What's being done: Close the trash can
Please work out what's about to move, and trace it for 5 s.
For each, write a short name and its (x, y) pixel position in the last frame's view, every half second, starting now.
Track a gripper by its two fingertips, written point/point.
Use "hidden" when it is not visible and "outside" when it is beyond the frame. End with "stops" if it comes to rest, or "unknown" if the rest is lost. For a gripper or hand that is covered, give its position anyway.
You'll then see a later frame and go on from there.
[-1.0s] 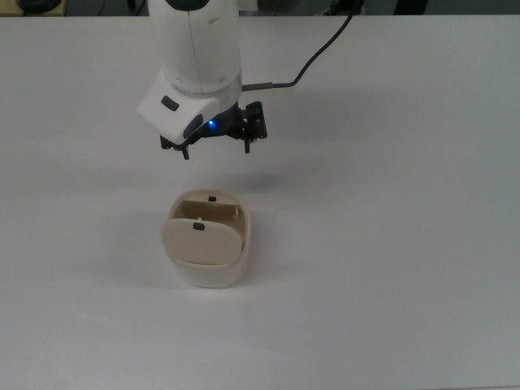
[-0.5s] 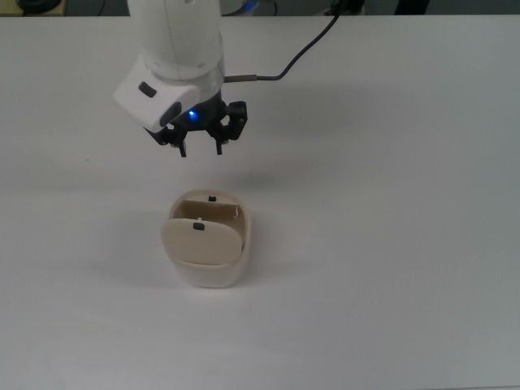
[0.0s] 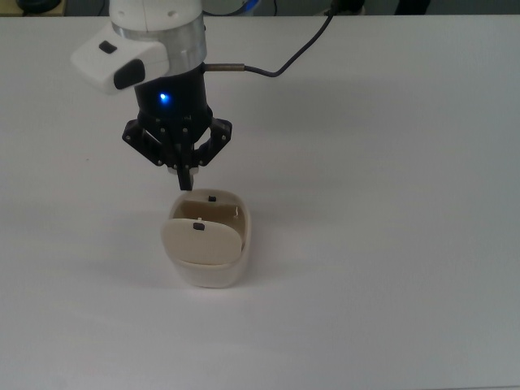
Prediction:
beige trash can lid: (202, 241) (202, 241) (204, 233) (206, 229) stops
gripper: (186, 187)/(187, 187) (189, 233)/(189, 233) (199, 237)/(199, 237) (209, 217)/(209, 217) (209, 216)/(209, 216) (194, 184)/(212, 185) (176, 147)/(225, 146) (171, 151)/(230, 149) stops

